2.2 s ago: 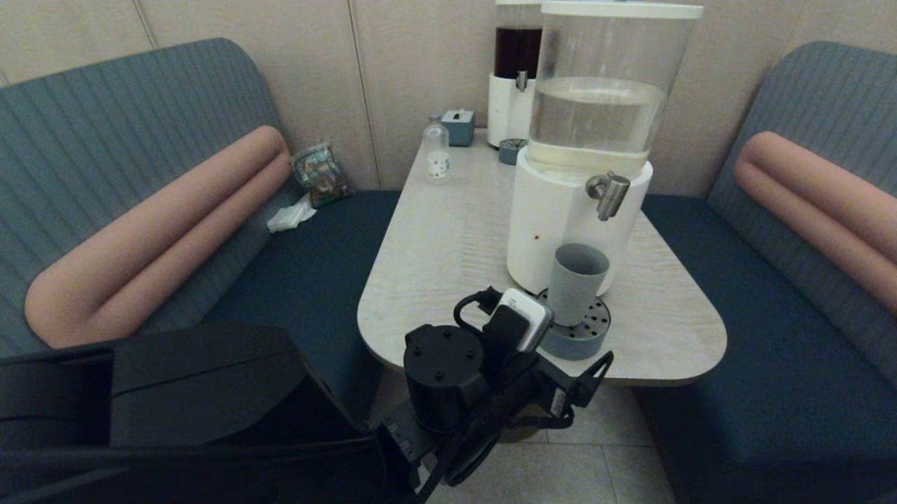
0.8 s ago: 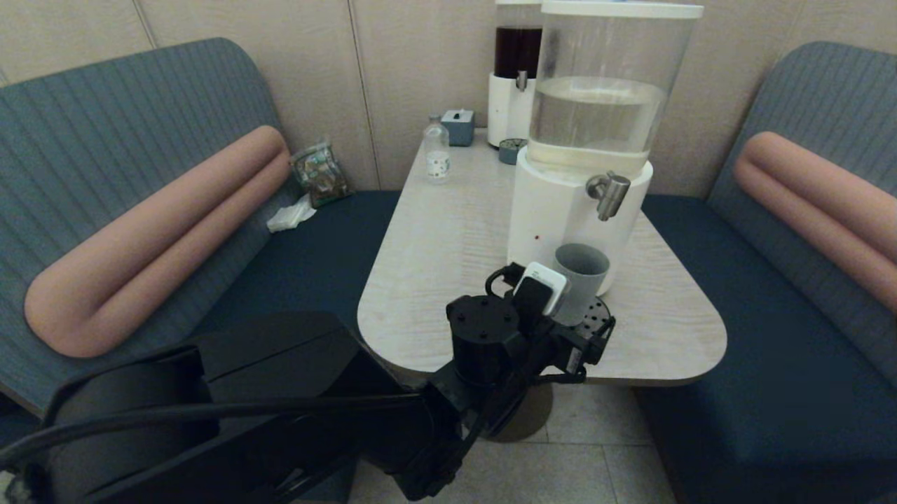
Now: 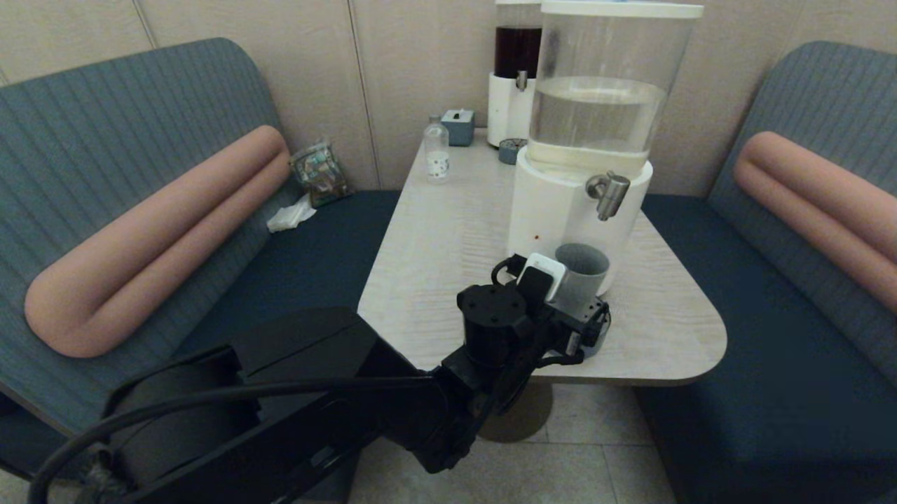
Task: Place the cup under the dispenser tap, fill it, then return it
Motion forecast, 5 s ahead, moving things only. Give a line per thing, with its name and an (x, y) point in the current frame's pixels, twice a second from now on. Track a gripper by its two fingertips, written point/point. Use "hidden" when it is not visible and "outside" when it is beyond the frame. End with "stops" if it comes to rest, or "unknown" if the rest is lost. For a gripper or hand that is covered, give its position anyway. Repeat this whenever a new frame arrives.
grey cup: (576, 284) (576, 284) (576, 284) (576, 284) (576, 284) (566, 279) (558, 274) (552, 269) (535, 267) (485, 259) (441, 258)
robot's left gripper: (540, 271)/(607, 303) (539, 265)/(605, 296) (538, 261)/(602, 291) (540, 260)/(604, 288) (541, 257)/(604, 285) (543, 256)/(595, 277) (549, 258)/(588, 274) (546, 254)/(585, 269) (523, 253)/(564, 270) (472, 243)/(511, 257) (416, 243)/(453, 252)

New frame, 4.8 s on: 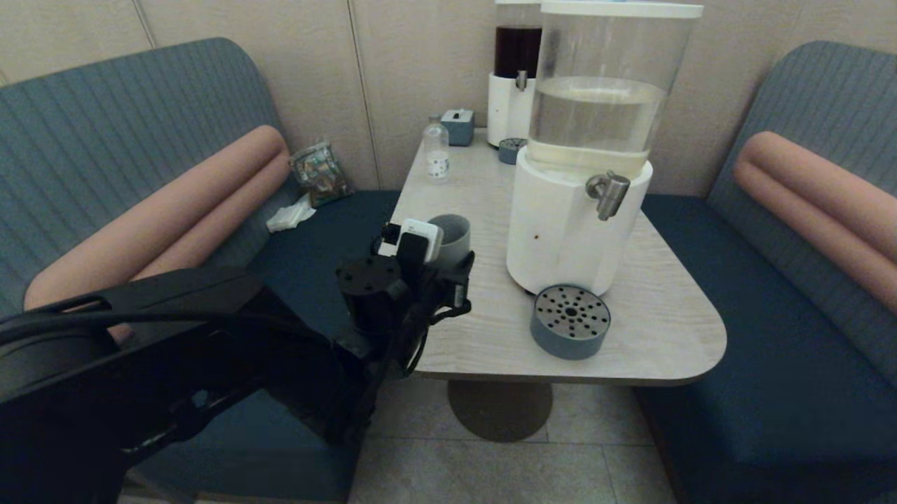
grey cup: (447, 253) (432, 264) (416, 274) stops
robot's left gripper: (432, 240)/(469, 251) (410, 251)/(445, 260) (405, 261)/(439, 269) (406, 264)/(439, 273) (396, 259)/(444, 271) (385, 232)/(443, 246) (347, 175)/(420, 191) (135, 39)/(262, 54) outside/(7, 97) outside outside

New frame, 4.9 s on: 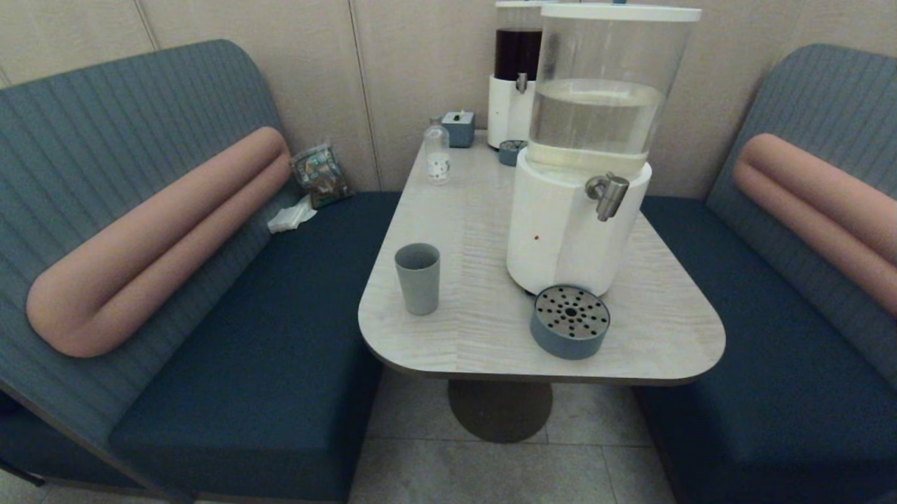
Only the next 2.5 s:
robot's left gripper: outside outside/(15, 472) outside outside outside outside

